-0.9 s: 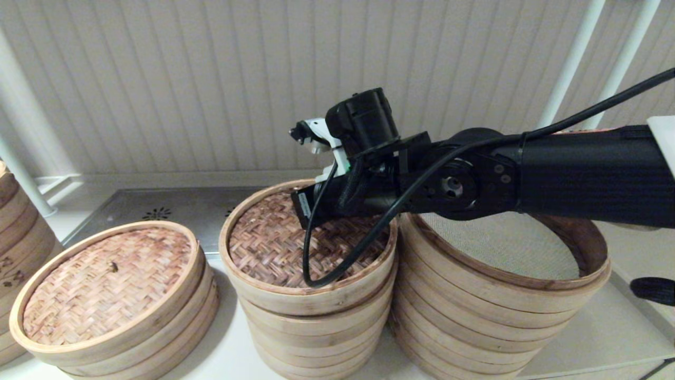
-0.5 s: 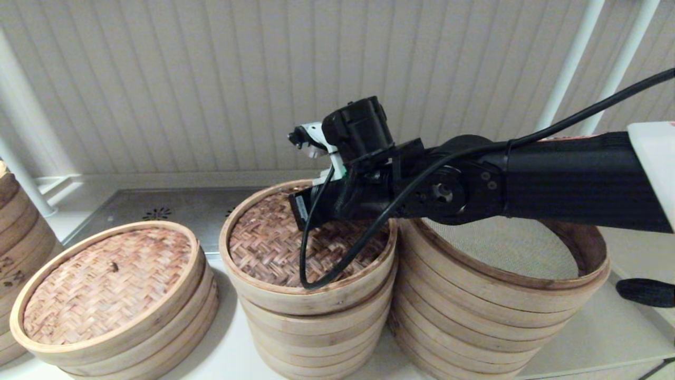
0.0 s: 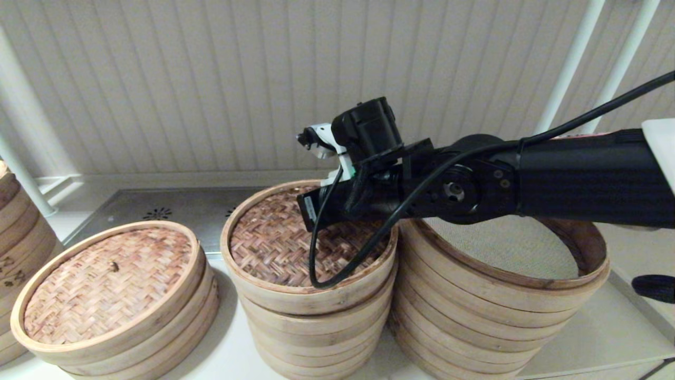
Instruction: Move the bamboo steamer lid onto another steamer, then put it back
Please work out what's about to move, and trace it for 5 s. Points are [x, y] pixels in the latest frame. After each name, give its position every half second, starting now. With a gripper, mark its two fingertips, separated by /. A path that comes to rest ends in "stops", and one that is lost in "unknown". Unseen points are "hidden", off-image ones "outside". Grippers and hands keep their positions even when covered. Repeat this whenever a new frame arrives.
robot's right gripper: [308, 207]/[310, 206] [315, 201]/[317, 201] [313, 207]/[316, 206] [311, 209]/[313, 208] [302, 210]/[319, 203] [298, 188]/[337, 174] [380, 138]/[407, 132] [583, 151]/[586, 150] outside outside outside

